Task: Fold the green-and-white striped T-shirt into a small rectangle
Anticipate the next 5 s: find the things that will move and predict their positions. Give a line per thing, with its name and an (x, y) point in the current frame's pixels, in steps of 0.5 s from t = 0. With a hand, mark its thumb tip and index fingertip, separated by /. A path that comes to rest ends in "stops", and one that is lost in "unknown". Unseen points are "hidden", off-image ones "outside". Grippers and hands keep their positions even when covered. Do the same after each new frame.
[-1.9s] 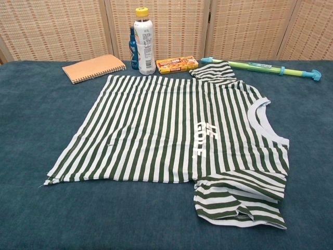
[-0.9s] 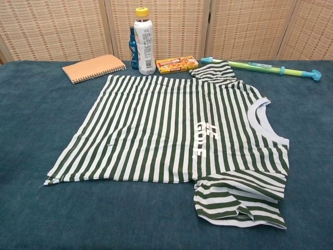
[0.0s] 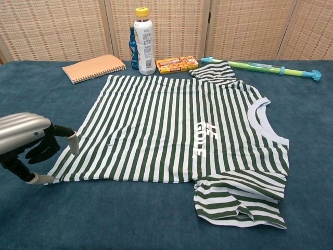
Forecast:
left robot hand: (53, 179)/(76, 154) (67, 182)/(88, 158) (72, 180)/(92, 156) (75, 177)/(91, 159) (78, 174)/(91, 161) (80, 173)/(91, 164) (84, 167)/(90, 163) (84, 160)/(88, 160) (86, 159)/(90, 159) (88, 159)/(92, 159) (88, 161)/(92, 161)
right robot hand: outside outside outside outside outside outside outside outside (323, 151)/(300, 111) (294, 189)/(279, 163) (282, 187)/(269, 169)

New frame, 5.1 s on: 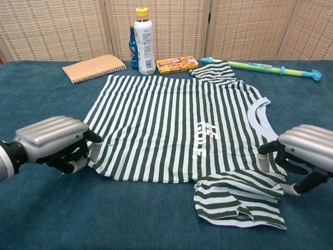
green-and-white striped T-shirt: (182, 139) (182, 139) (182, 139) (182, 139) (181, 145) (184, 158) (182, 172) (169, 180) (172, 180) (170, 171) (168, 164)
left robot hand: (88, 161)/(93, 161) (87, 159)/(91, 159) (86, 159)/(90, 157) (71, 155)/(75, 152) (30, 152)/(35, 149) (0, 162)/(0, 157) outside outside outside (37, 154)/(42, 153) (63, 138)/(68, 137)
right robot hand: (278, 186)/(266, 171) (276, 185)/(264, 175) (272, 181)/(259, 174) (276, 172)/(262, 166) (290, 169)/(273, 164) (324, 180)/(306, 176) outside outside (331, 198)/(330, 192) (307, 160)/(292, 159) (273, 135)/(262, 134)

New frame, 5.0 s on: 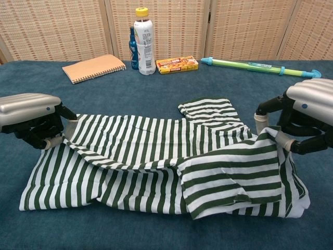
green-and-white striped T-shirt: (169, 164) (168, 158) (170, 156) (166, 149) stops
left robot hand: (63, 139)/(68, 138) (70, 130)/(74, 129) (79, 127)/(83, 126) (78, 121)/(82, 120) (76, 121)/(81, 119) (79, 120)/(88, 116) (75, 115)/(95, 86) (71, 110)/(89, 76) (66, 104)/(82, 69) (63, 103)/(80, 68) (59, 106)/(76, 70)
right robot hand: (274, 135)/(263, 135) (260, 127)/(250, 125) (257, 121)/(248, 119) (251, 114)/(243, 111) (246, 116)/(239, 113) (247, 118)/(240, 115) (249, 120)/(242, 115) (247, 120)/(233, 106) (251, 110)/(232, 88) (258, 134)/(235, 98) (264, 166)/(245, 144)

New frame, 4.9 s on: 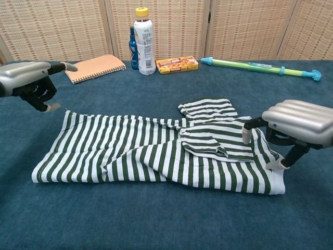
left robot hand: (60, 106)/(77, 70) (55, 107)/(71, 71) (54, 108)/(70, 72) (49, 103)/(66, 66) (42, 102)/(59, 63) (36, 106)/(53, 67) (31, 111)/(48, 71) (31, 114)/(47, 75) (30, 117)/(46, 78) stops
right robot hand: (266, 167)/(246, 143) (254, 162)/(239, 146) (246, 159)/(237, 152) (239, 128)/(236, 126) (231, 96)/(229, 93) (224, 86)/(223, 83) (220, 92)/(215, 81) (217, 97)/(210, 86) (216, 103)/(212, 96) (217, 105)/(215, 100) (220, 101)/(219, 96)

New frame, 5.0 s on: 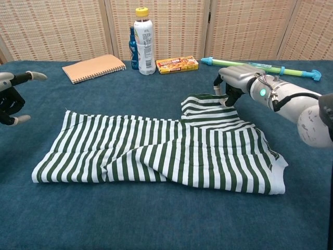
left robot hand: (30, 118)/(47, 78) (30, 115)/(46, 75) (32, 116)/(48, 77) (34, 117)/(50, 78) (33, 116)/(49, 77) (30, 117)/(47, 77) (29, 121)/(46, 82) (32, 124)/(49, 85) (32, 123)/(52, 85) (31, 136)/(58, 102) (48, 141)/(71, 118)
right robot hand: (220, 101)/(219, 96) (221, 103)/(220, 98) (240, 124)/(237, 120) (248, 138)/(229, 121) (242, 131)/(216, 111) (214, 89)/(211, 97) (214, 106)/(212, 113) (225, 129)/(224, 135) (235, 115)/(233, 121) (275, 70)/(271, 79) (305, 80)/(301, 89)

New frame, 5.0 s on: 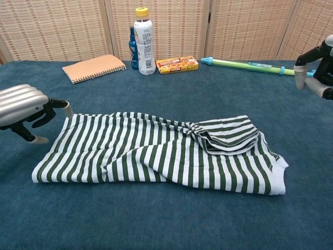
green-and-white striped T-shirt: (163, 152) (163, 152) (163, 152) (163, 151) (164, 151) (164, 151) (161, 150) (131, 149) (73, 145) (90, 146) (101, 143)
left robot hand: (48, 141)/(71, 118) (52, 147)/(75, 125) (55, 146)/(82, 126) (59, 142)/(81, 129) (63, 139)/(76, 131) (65, 137)/(74, 132) (58, 132)/(67, 126) (19, 126)/(30, 120) outside (10, 115)/(21, 111) (65, 97)/(73, 94)
right robot hand: (305, 80)/(301, 89) (309, 86)/(303, 95) (311, 86)/(306, 95) (313, 87)/(308, 96) (313, 88)/(308, 97) (314, 88)/(308, 97) (314, 86)/(309, 96) (315, 84)/(309, 93) (313, 82)/(307, 91) (324, 78)/(317, 87) (332, 72)/(332, 81)

